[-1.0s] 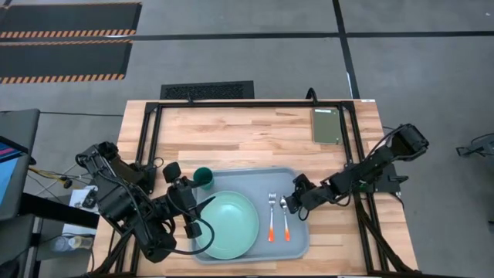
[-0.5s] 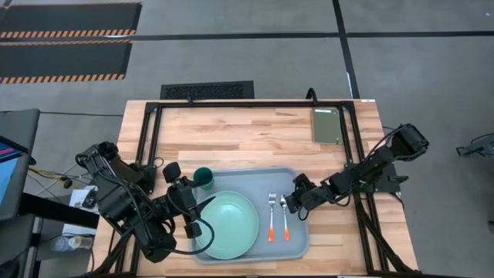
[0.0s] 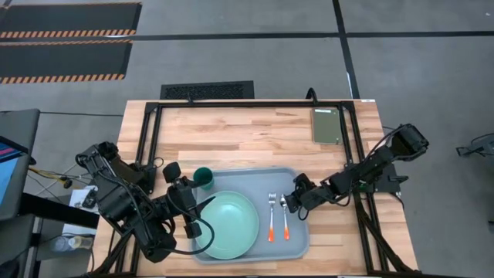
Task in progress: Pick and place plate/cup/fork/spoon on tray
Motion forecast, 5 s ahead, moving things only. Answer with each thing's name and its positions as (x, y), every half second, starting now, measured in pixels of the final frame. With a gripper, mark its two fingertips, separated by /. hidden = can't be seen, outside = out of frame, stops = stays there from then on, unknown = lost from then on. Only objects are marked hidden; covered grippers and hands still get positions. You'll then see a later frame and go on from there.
robot's left gripper: (209, 183)/(214, 196) (209, 183)/(214, 196) (207, 178)/(213, 191) (202, 176)/(207, 189) (176, 152)/(180, 162) (174, 172)/(168, 181) (169, 150)/(163, 159) (180, 157)/(176, 165) (189, 158)/(188, 165) (191, 164)/(190, 174) (191, 166)/(190, 175)
robot's right gripper: (284, 199)/(286, 197) (282, 198)/(286, 196) (281, 191)/(283, 187) (302, 172)/(300, 164) (315, 154)/(312, 146) (312, 160)/(308, 152) (327, 160)/(321, 153) (316, 158)/(313, 151) (311, 166)/(308, 158) (307, 170)/(305, 162) (306, 173)/(305, 165)

